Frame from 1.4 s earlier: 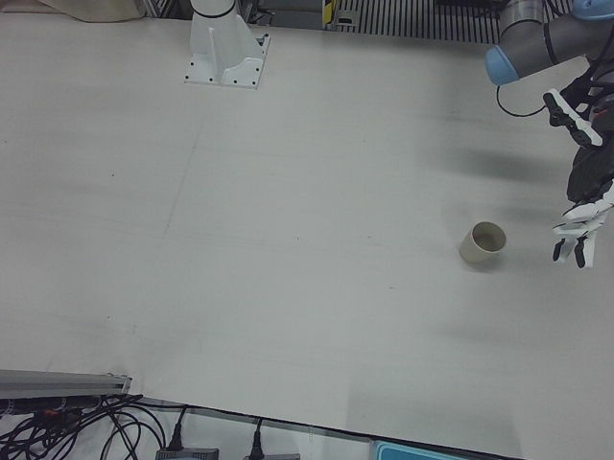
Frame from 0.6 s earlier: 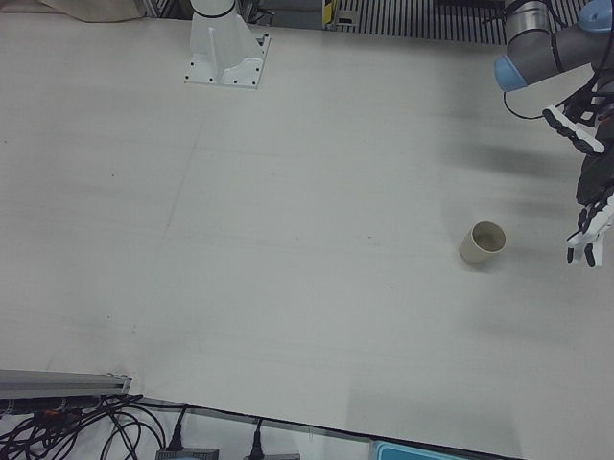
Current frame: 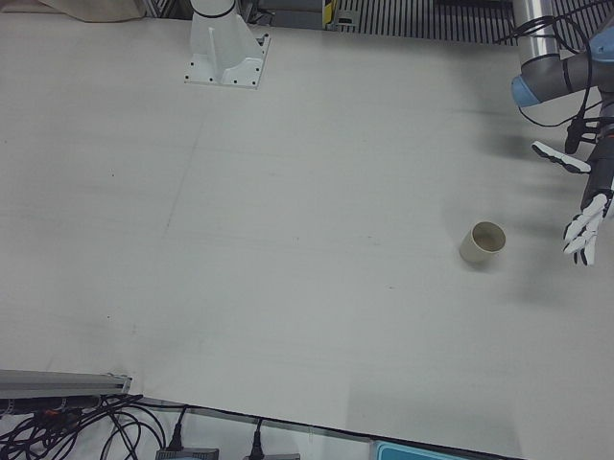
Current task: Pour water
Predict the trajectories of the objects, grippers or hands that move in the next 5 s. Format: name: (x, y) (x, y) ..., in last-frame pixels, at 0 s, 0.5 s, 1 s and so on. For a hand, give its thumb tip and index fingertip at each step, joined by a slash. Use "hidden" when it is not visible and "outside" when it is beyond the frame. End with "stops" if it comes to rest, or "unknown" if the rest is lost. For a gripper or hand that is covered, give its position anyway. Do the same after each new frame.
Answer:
beige cup: (483, 241) (483, 241) (483, 241) (483, 241) (483, 241) (482, 242) (481, 242) (478, 245) (474, 248) (470, 250) (467, 248)
right robot hand: (534, 145)/(565, 238) (517, 166)/(547, 255) (500, 188)/(528, 272) (483, 209)/(510, 289) (471, 211)/(492, 289) (466, 210)/(480, 277) (465, 209)/(470, 259) (460, 216)/(465, 256) (455, 227)/(462, 259) (450, 236)/(459, 261) (447, 234)/(457, 260)

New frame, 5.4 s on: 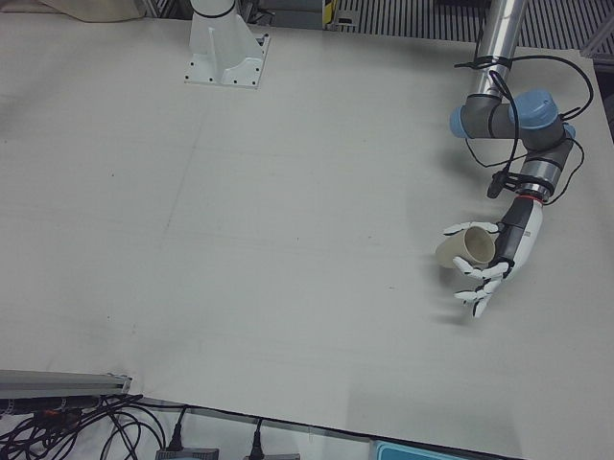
beige cup: (465, 247) (468, 245) (470, 243) (473, 242) (385, 224) (294, 206) (205, 180) (123, 144) (102, 133) (182, 150) (291, 175)
right robot hand: (444, 233)/(455, 259) (446, 231)/(458, 257) (449, 229)/(462, 256) (451, 227)/(465, 254) (370, 208)/(370, 233) (287, 189)/(272, 212) (203, 166)/(179, 186) (125, 136)/(98, 152) (104, 127)/(74, 139) (179, 142)/(156, 156) (280, 164)/(267, 181)

